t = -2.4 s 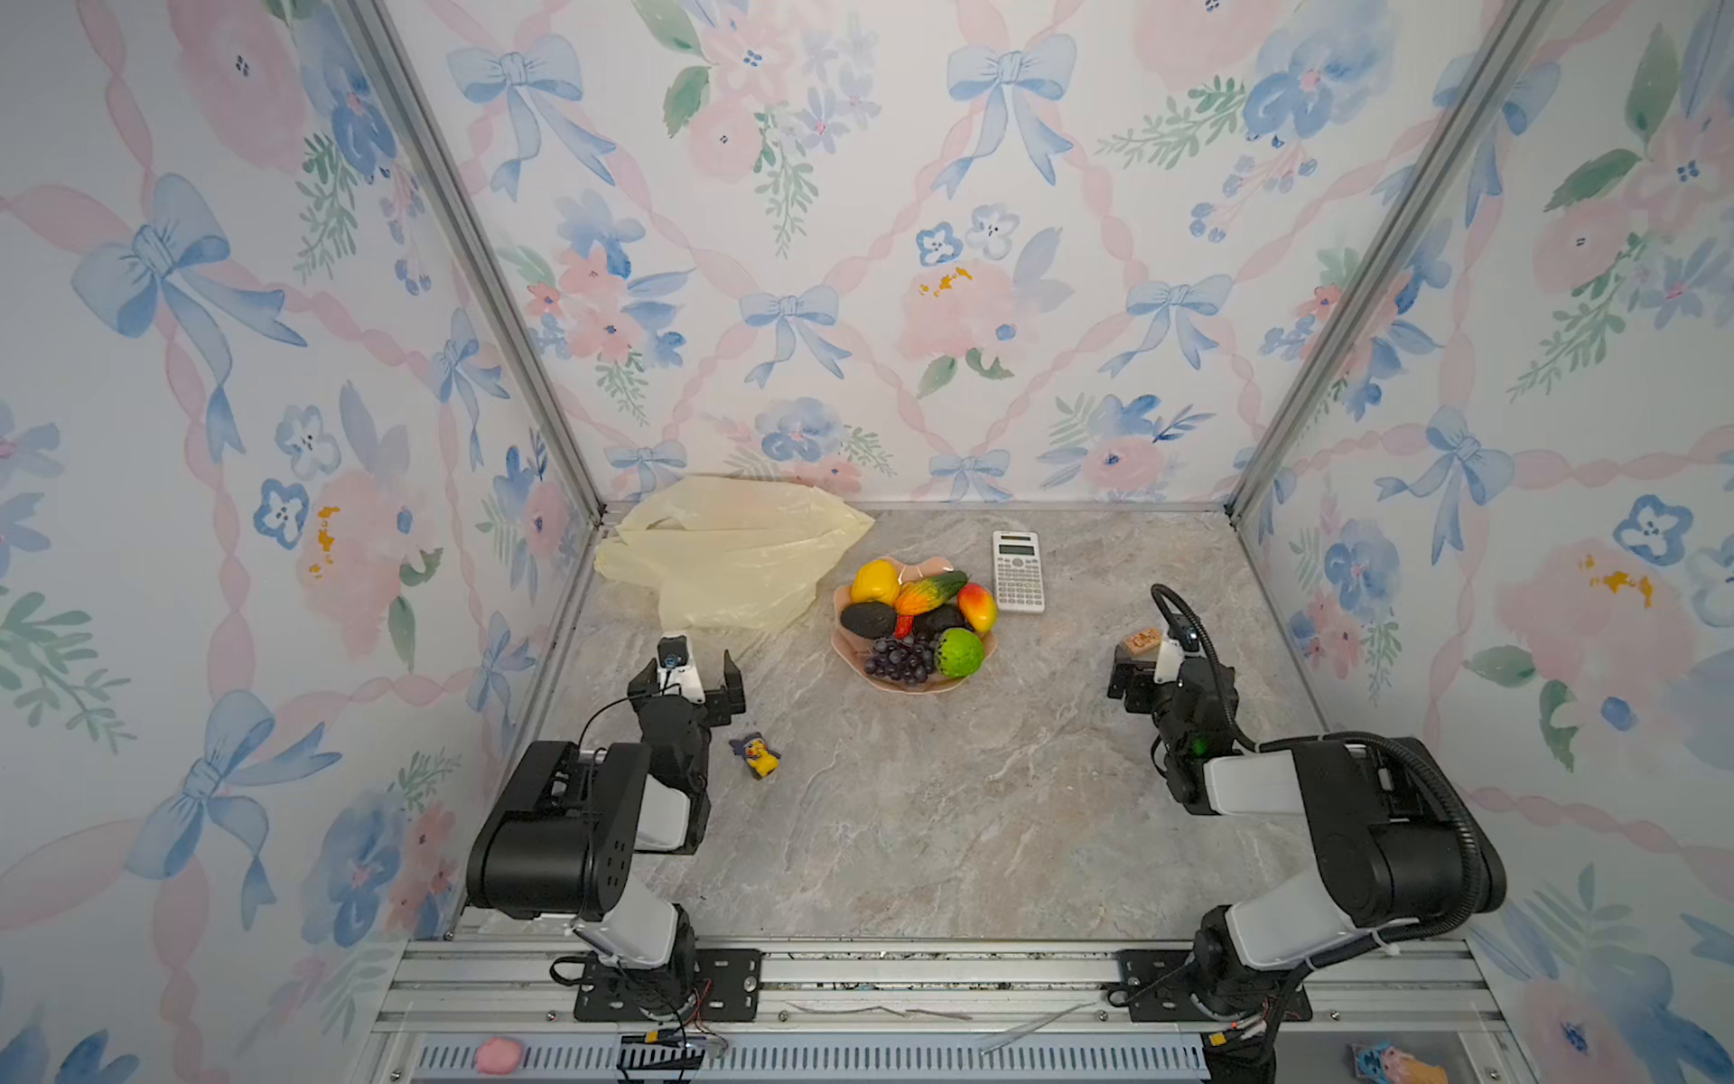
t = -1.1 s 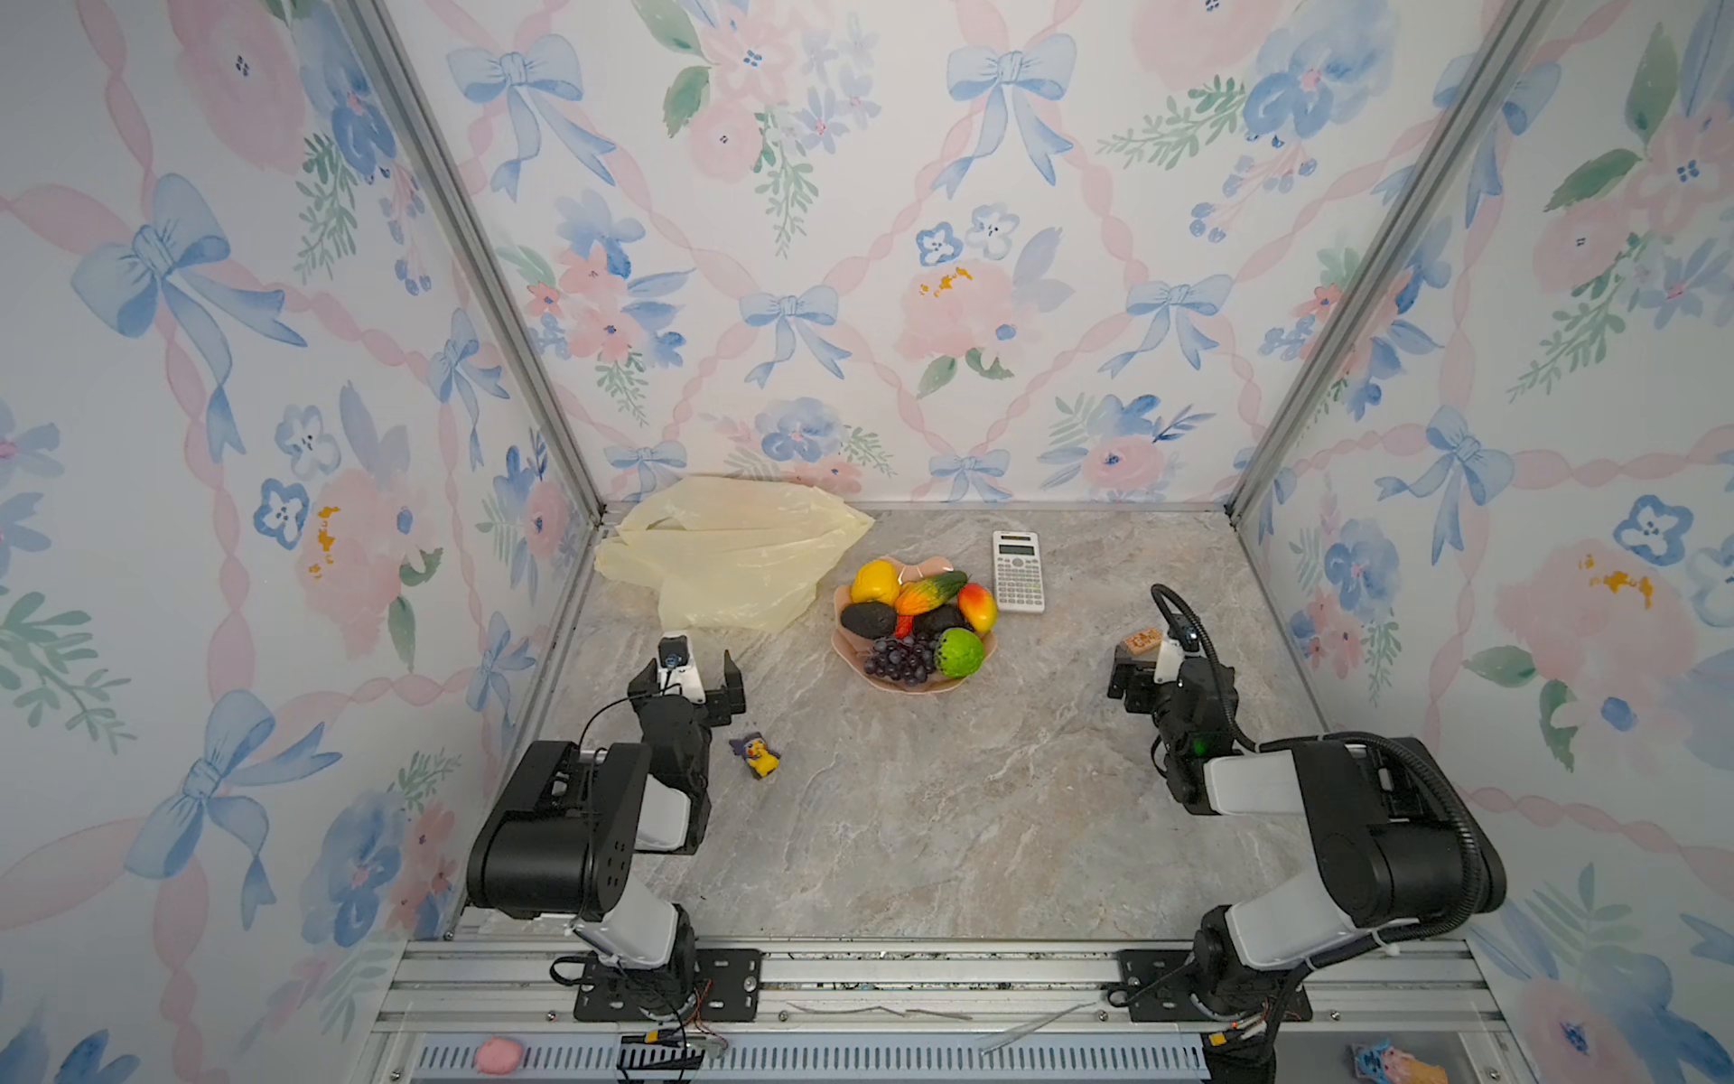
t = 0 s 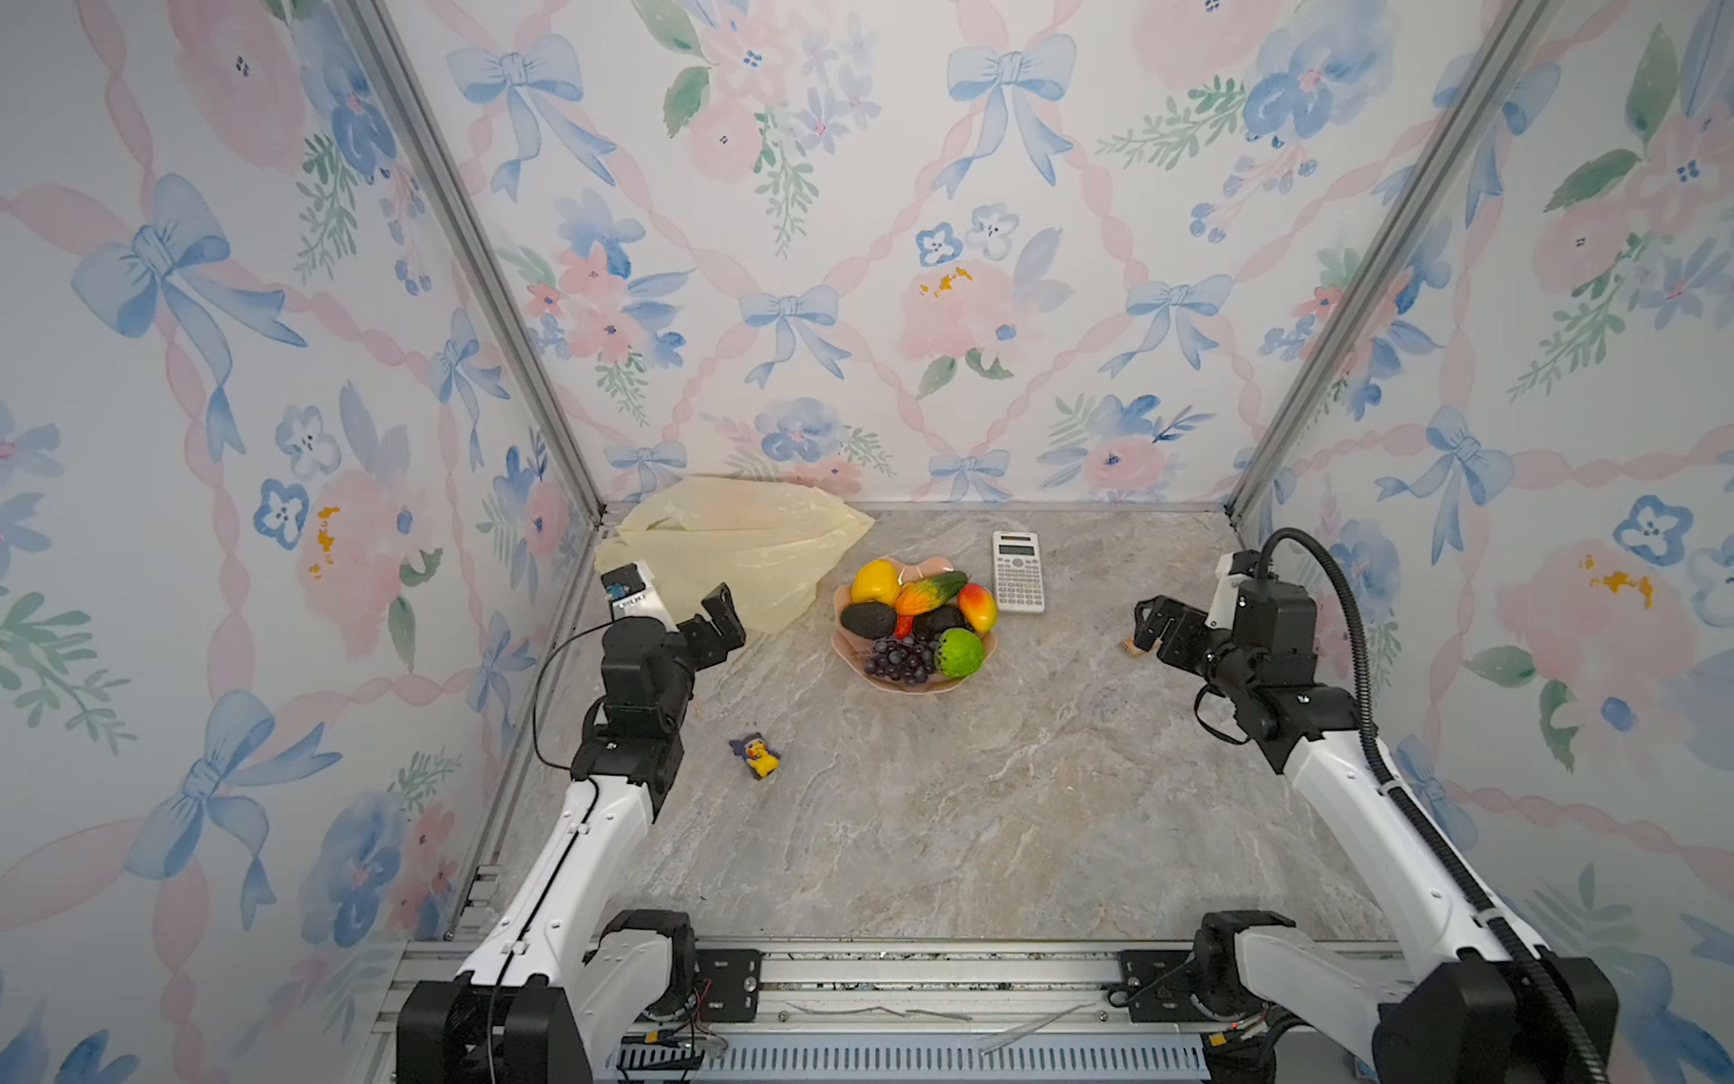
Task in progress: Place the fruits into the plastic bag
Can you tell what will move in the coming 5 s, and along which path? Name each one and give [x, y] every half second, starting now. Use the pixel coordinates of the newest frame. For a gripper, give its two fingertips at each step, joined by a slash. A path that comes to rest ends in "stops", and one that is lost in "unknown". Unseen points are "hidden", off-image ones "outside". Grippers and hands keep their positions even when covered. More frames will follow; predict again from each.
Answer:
pink bowl of fruit: [913, 626] [913, 626] [913, 626] [913, 626] [913, 626] [913, 626] [913, 628] [917, 634] [927, 649] [948, 673] [964, 684]
robot's left gripper: [664, 612]/[726, 589] [771, 653]/[811, 628] [804, 657]/[833, 636] [809, 651]/[837, 630] [818, 646]/[844, 628] [829, 646]/[855, 628] [833, 649]/[859, 632] [838, 651]/[864, 635] [846, 650]/[872, 634] [856, 652]/[883, 637] [864, 651]/[890, 637]
robot's right gripper: [1139, 607]/[1201, 631] [1065, 646]/[1097, 666] [1007, 652]/[1028, 665] [990, 650]/[1008, 661] [987, 639]/[999, 647] [980, 642]/[986, 646] [980, 644]/[981, 644] [983, 648]/[984, 648] [997, 657]/[998, 658] [1024, 683]/[1025, 684] [1044, 702]/[1046, 703]

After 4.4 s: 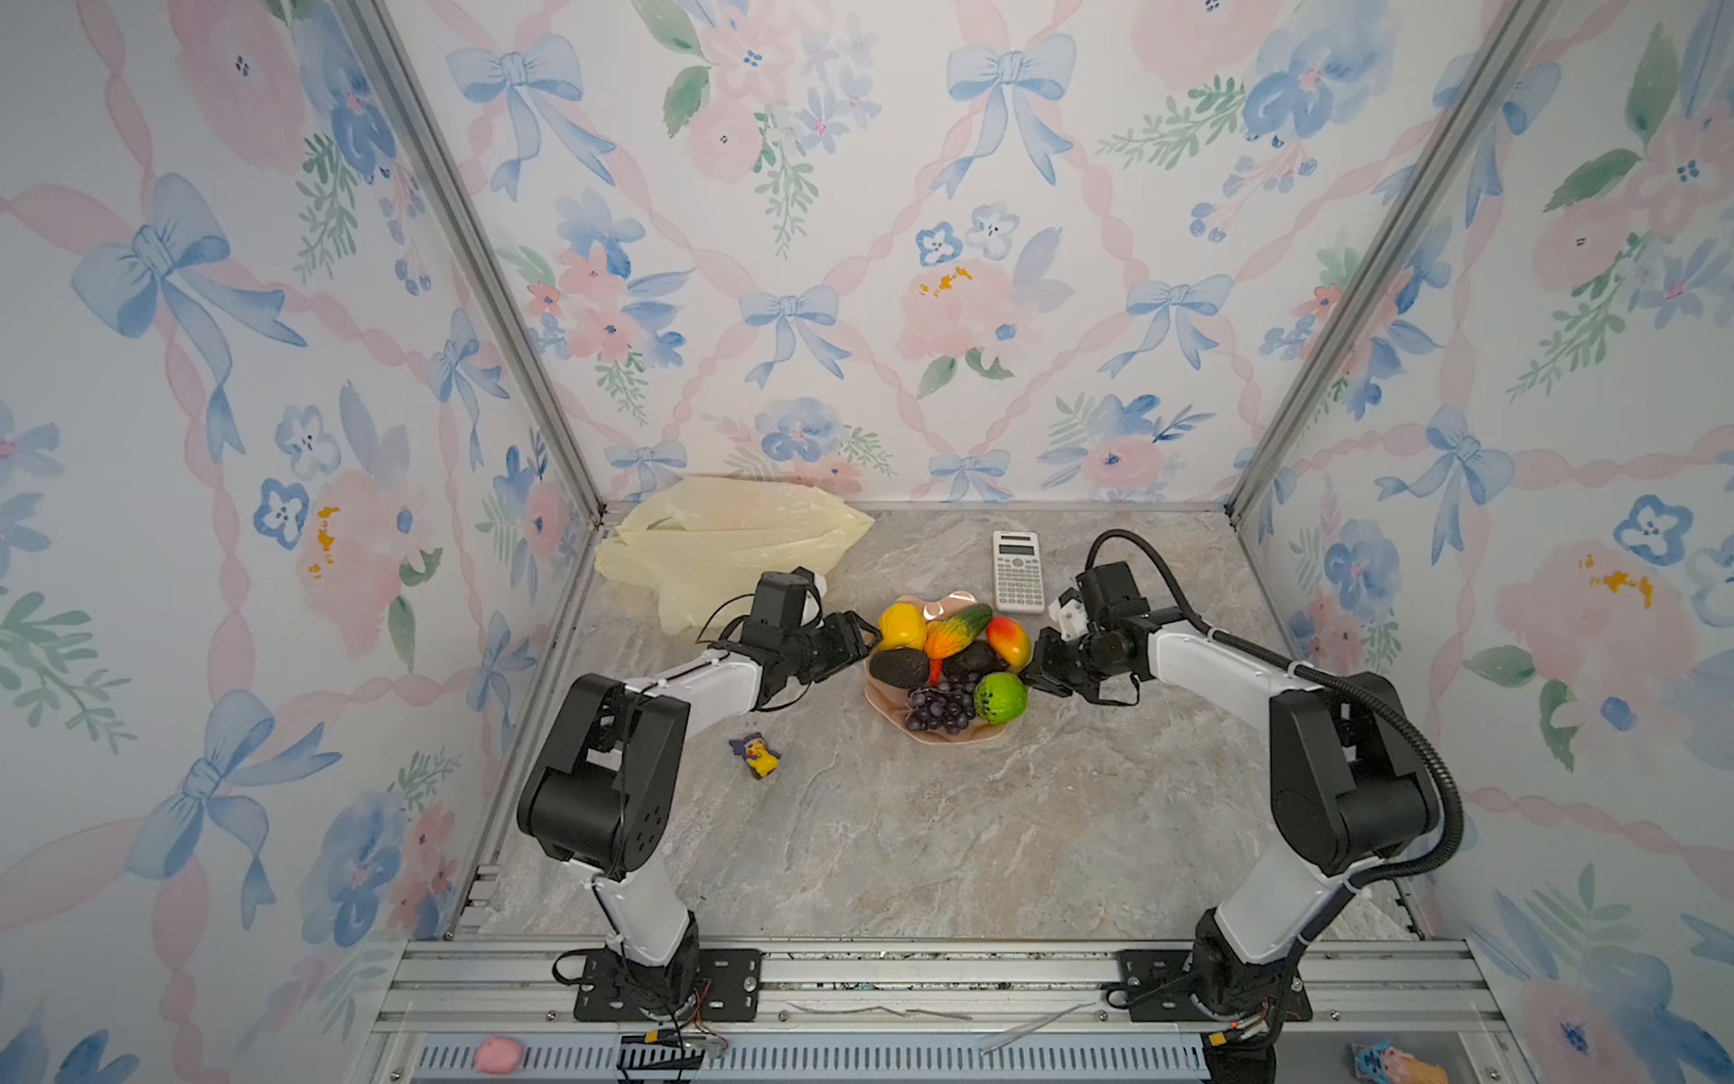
pale yellow plastic bag: [732, 547] [732, 547] [732, 547] [732, 547] [732, 547] [732, 547] [733, 547] [752, 542] [774, 549] [776, 552] [789, 567]
robot's left gripper: [855, 652]/[881, 637] [863, 651]/[889, 636] [864, 651]/[891, 637] [866, 652]/[891, 638] [795, 597]/[830, 578] [656, 642]/[675, 589] [645, 617]/[650, 564] [680, 593]/[684, 552] [704, 572]/[704, 572] [723, 526]/[723, 526] [806, 573]/[806, 573]
robot's right gripper: [1021, 681]/[1022, 681] [1044, 701]/[1044, 701] [1051, 709]/[1063, 715] [1082, 702]/[1096, 710] [1078, 661]/[1118, 672] [967, 641]/[1014, 644] [894, 617]/[942, 616] [868, 614]/[912, 616] [871, 618]/[914, 622] [891, 593]/[938, 599] [875, 572]/[920, 582]

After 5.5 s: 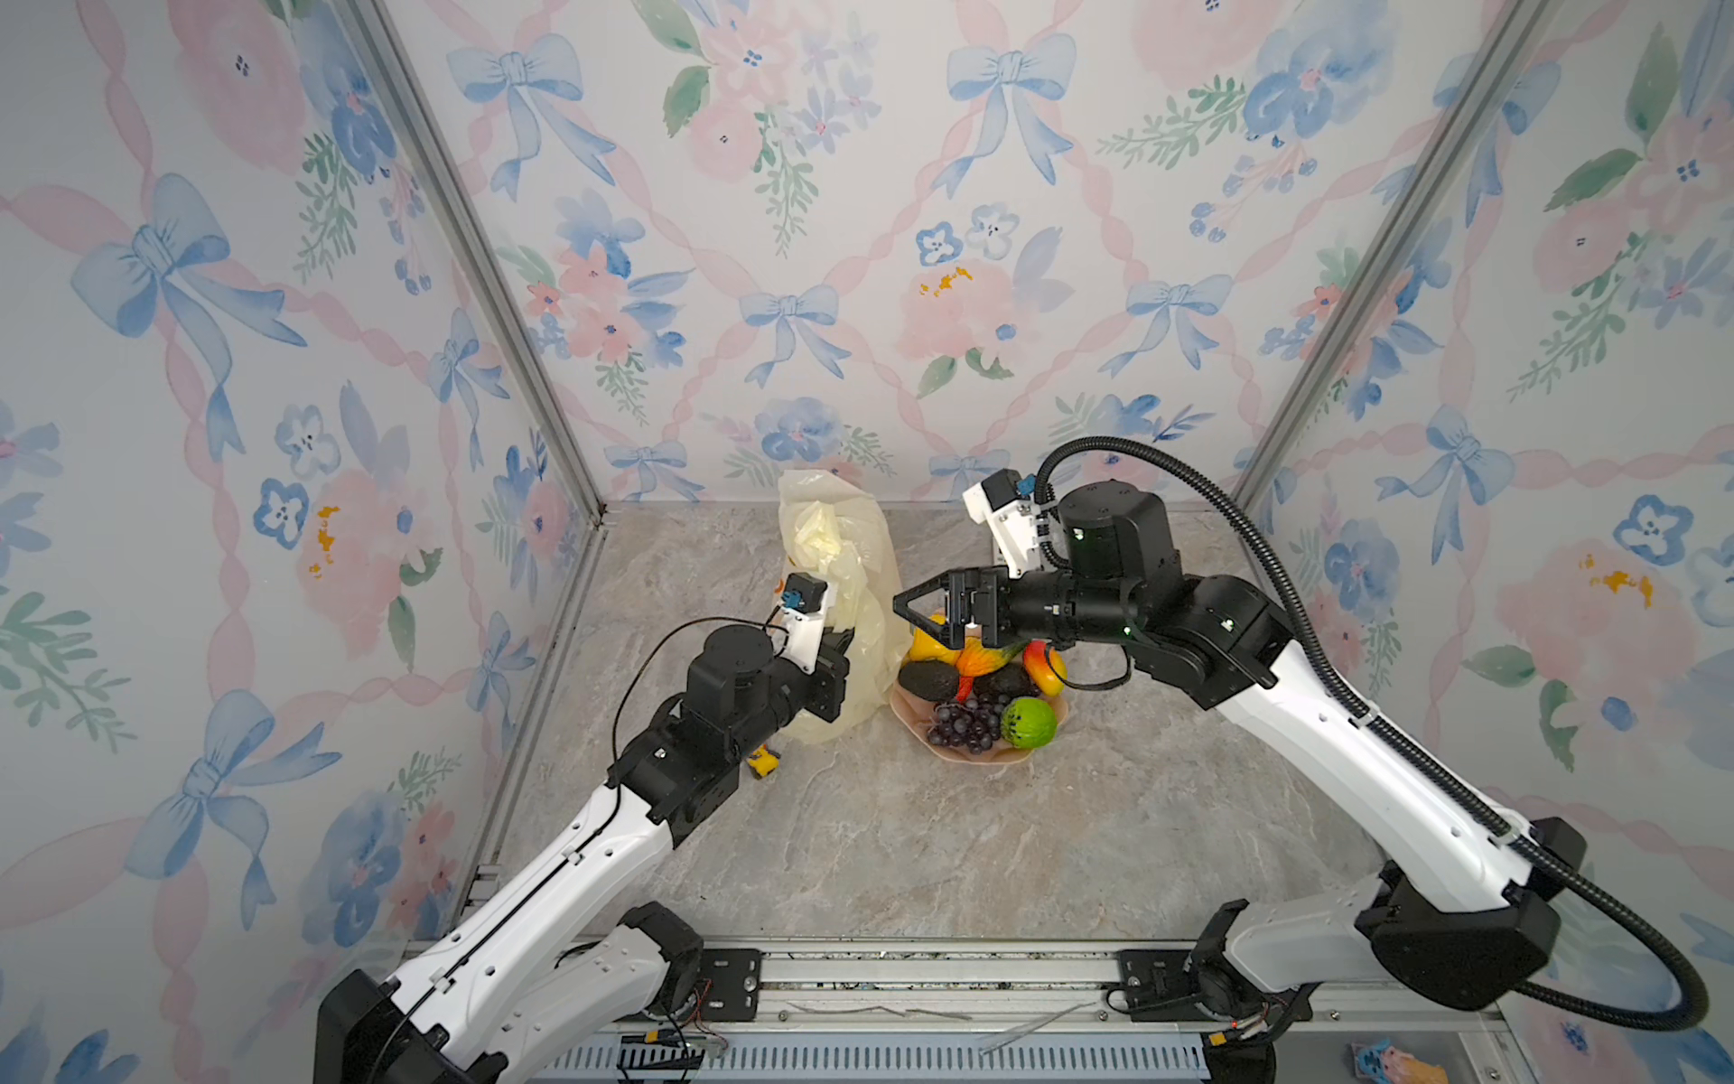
pale yellow plastic bag: [835, 607] [837, 610] [833, 612] [832, 612] [841, 623] [850, 633] [838, 662] [835, 702] [823, 696] stops
robot's left gripper: [853, 632]/[853, 632] [856, 645]/[856, 645] [859, 650]/[859, 650] [860, 650]/[860, 650] [834, 640]/[874, 663] [748, 618]/[818, 637] [799, 618]/[854, 637] [826, 606]/[861, 612] [832, 607]/[832, 607] stops
robot's right gripper: [895, 605]/[944, 597] [880, 603]/[935, 567] [869, 602]/[917, 575] [843, 609]/[881, 584] [875, 593]/[876, 592] [916, 618]/[917, 618] [893, 652]/[893, 651] [876, 664]/[876, 663] [879, 665]/[887, 652] [926, 703]/[968, 654] [853, 755]/[894, 695]

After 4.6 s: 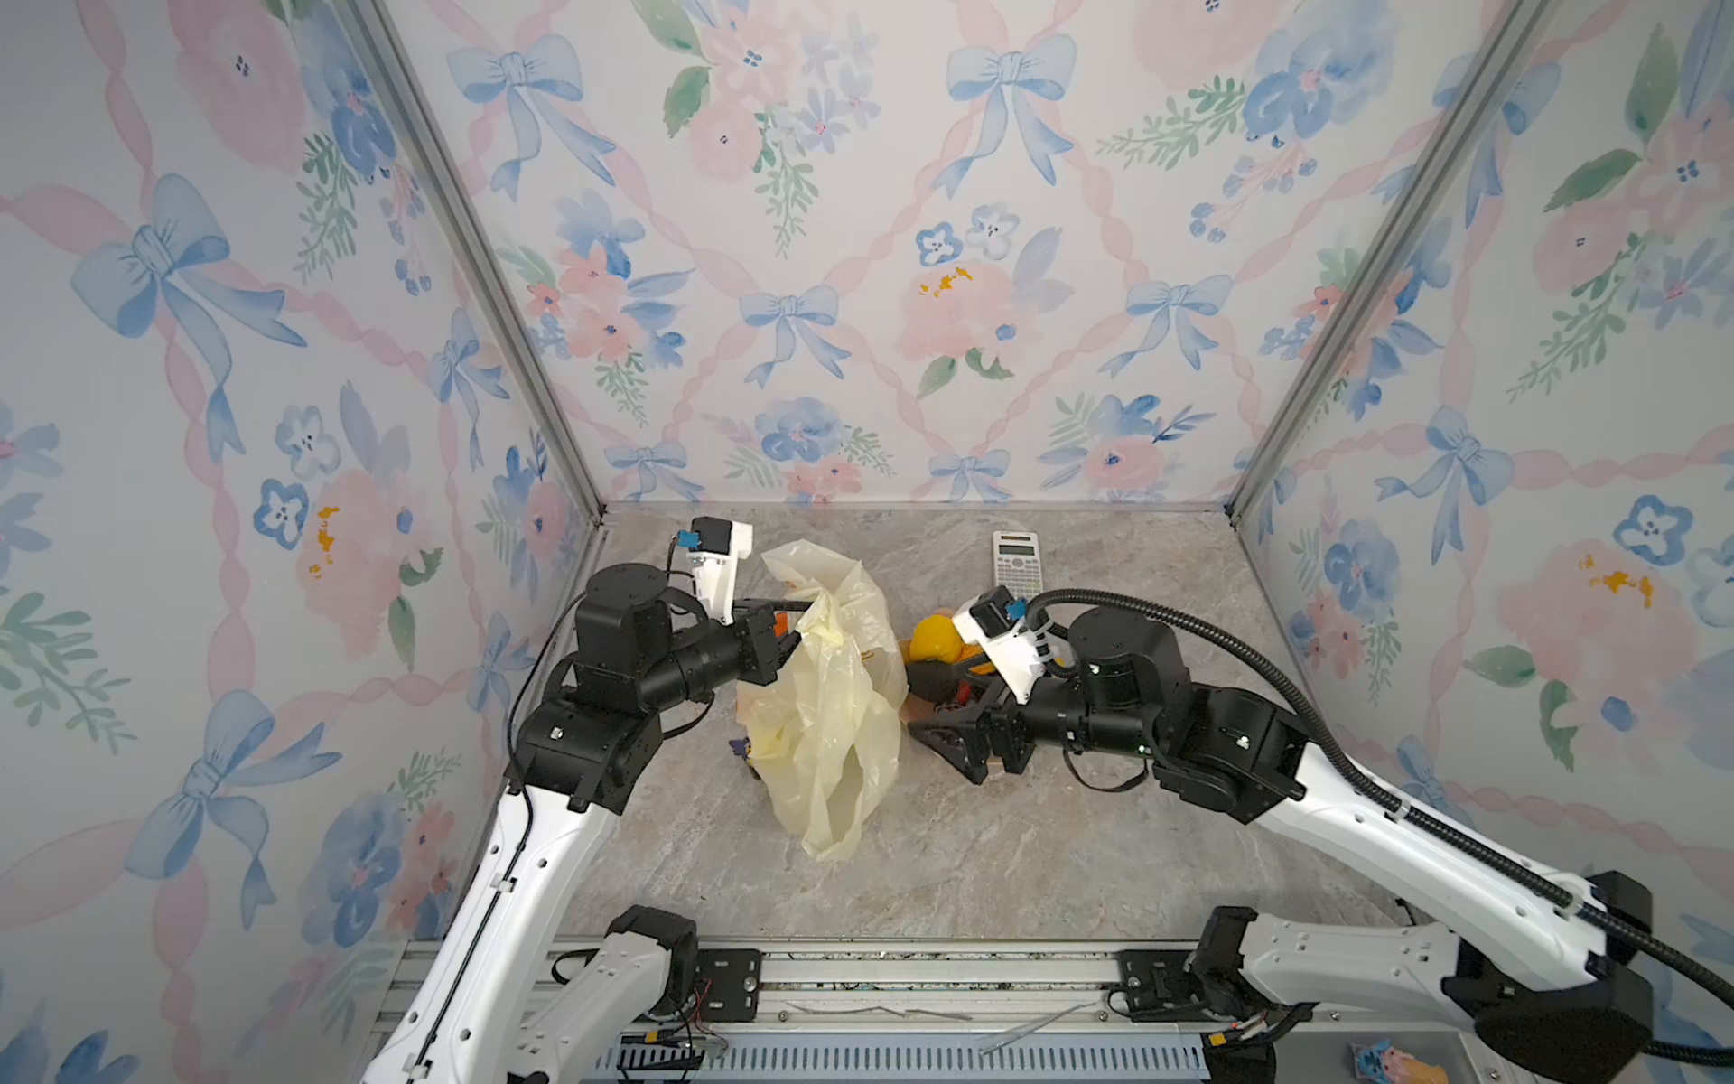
pale yellow plastic bag: [821, 696] [823, 694] [854, 712] [863, 730] [852, 733] [844, 741] [836, 745] [822, 725] [817, 696] [853, 690] [821, 628]
robot's left gripper: [819, 610]/[819, 610] [826, 614]/[826, 614] [794, 612]/[794, 612] [762, 664]/[791, 650] [752, 668]/[769, 631] [759, 673]/[776, 628] [771, 654]/[777, 641] [799, 613]/[799, 613] [819, 614]/[819, 614] [802, 624]/[802, 624] [755, 586]/[755, 586]
robot's right gripper: [911, 728]/[953, 673] [859, 741]/[890, 698] [975, 671]/[975, 670] [942, 694]/[942, 693] [930, 698]/[930, 698] [922, 708]/[923, 707] [913, 720]/[913, 719] [901, 724]/[956, 679] [892, 695]/[929, 658] [977, 598]/[978, 598] [919, 542]/[920, 542]

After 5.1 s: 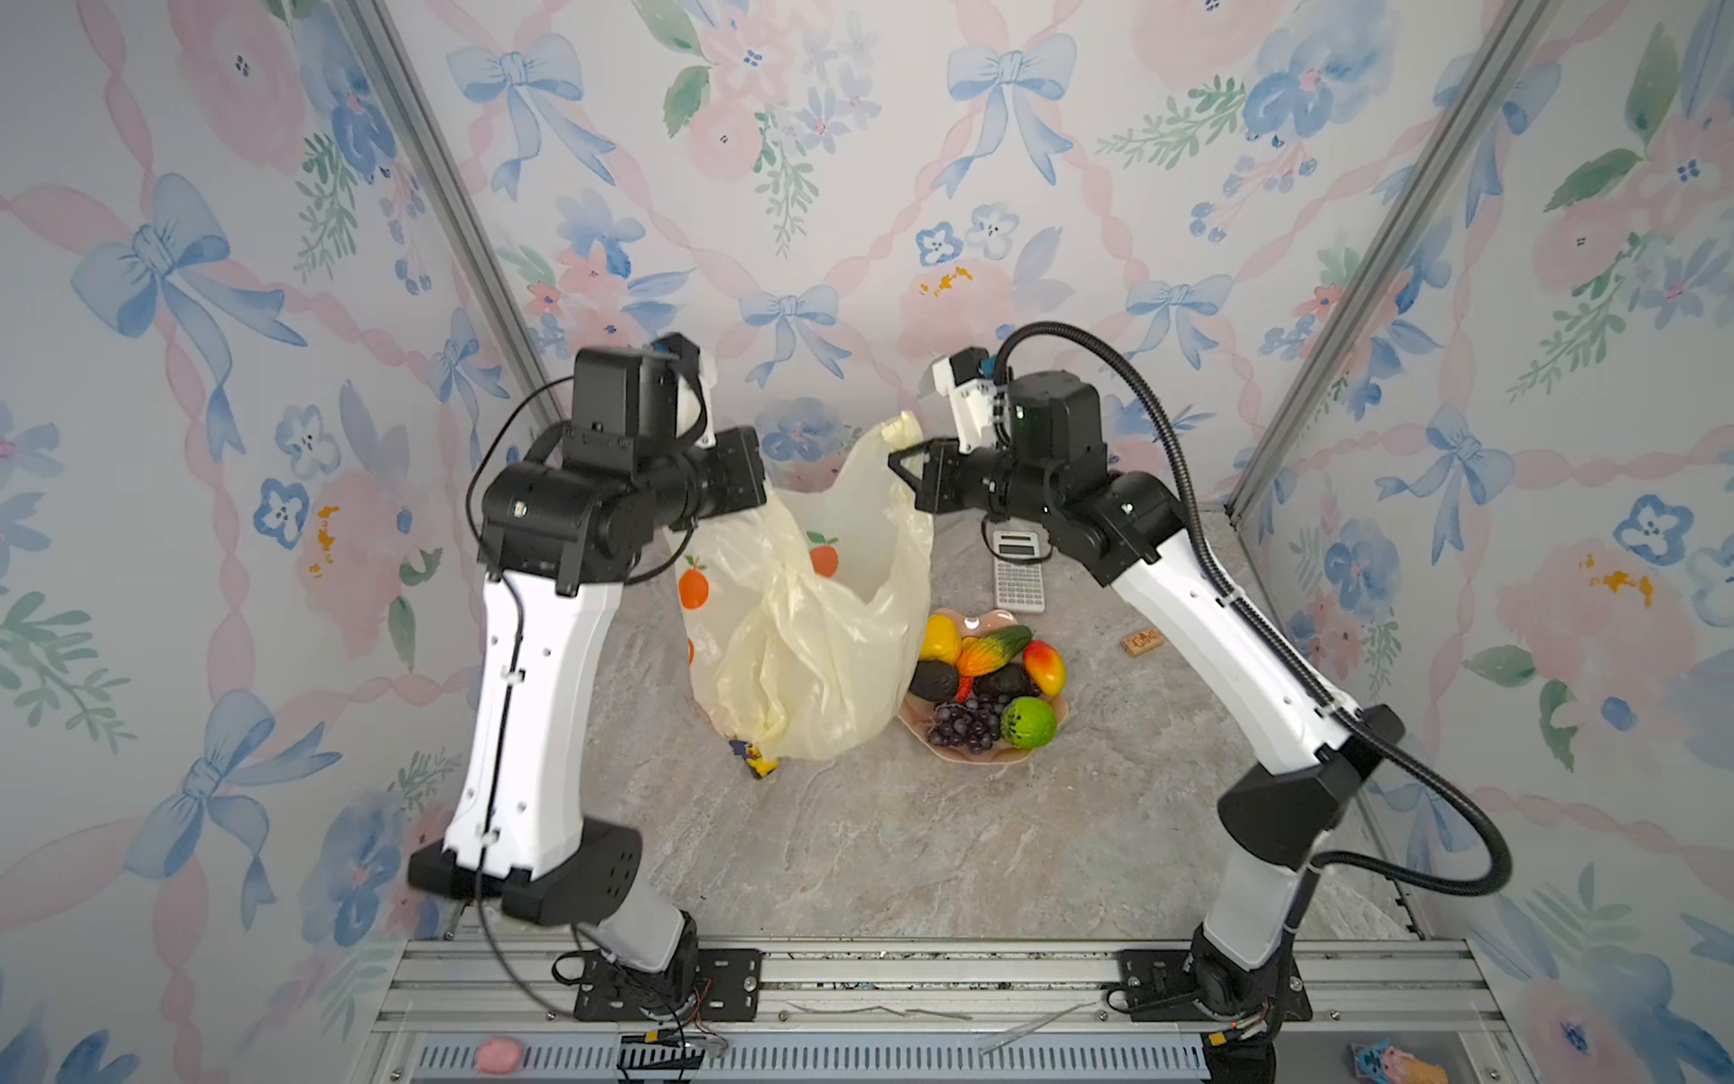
pale yellow plastic bag: [805, 604] [859, 484] [832, 599] [810, 588] [788, 602] [851, 583] [935, 244] [860, 506] [830, 595] [774, 539] [777, 577]
robot's left gripper: [765, 468]/[765, 468] [773, 432]/[773, 432] [741, 645]/[741, 645] [734, 549]/[734, 549] [707, 492]/[707, 492] [784, 421]/[784, 421] [784, 323]/[784, 323] [767, 666]/[767, 666] [741, 604]/[741, 604] [692, 501]/[692, 501] [766, 663]/[766, 663]
robot's right gripper: [892, 457]/[893, 457] [1054, 375]/[1054, 375] [953, 611]/[954, 611] [941, 536]/[942, 536] [999, 537]/[1000, 537] [953, 423]/[954, 424] [1058, 289]/[1058, 289] [970, 641]/[971, 641] [943, 547]/[943, 547] [875, 451]/[876, 450] [911, 564]/[912, 564]

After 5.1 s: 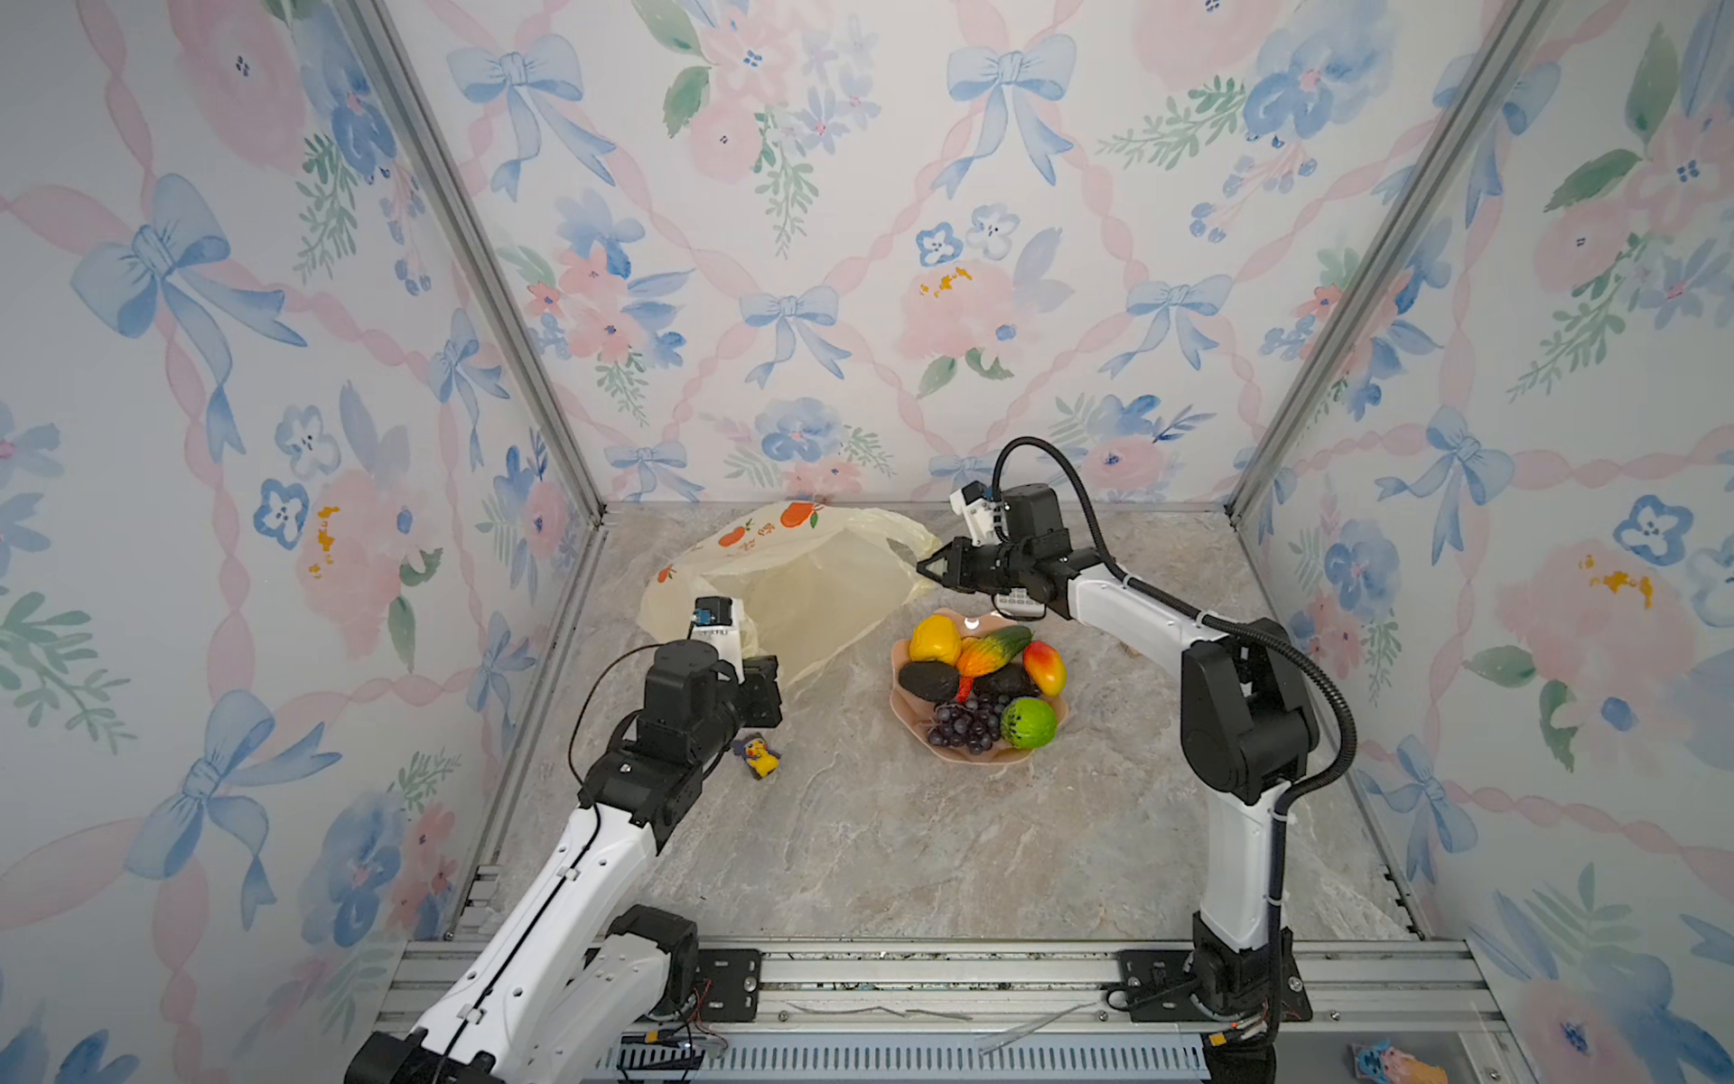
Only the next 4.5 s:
robot's left gripper: [775, 661]/[775, 661] [833, 667]/[833, 667] [852, 669]/[852, 669] [859, 672]/[859, 672] [873, 691]/[873, 691] [882, 708]/[882, 708] [890, 721]/[890, 721] stops
robot's right gripper: [917, 568]/[918, 568] [936, 554]/[944, 557] [963, 546]/[998, 556] [1071, 543]/[1117, 536] [1078, 709]/[1147, 704] [1039, 743]/[1111, 739] [1007, 727]/[1077, 726] [1003, 729]/[1060, 729] [1003, 723]/[1045, 722] [1007, 714]/[1046, 713]

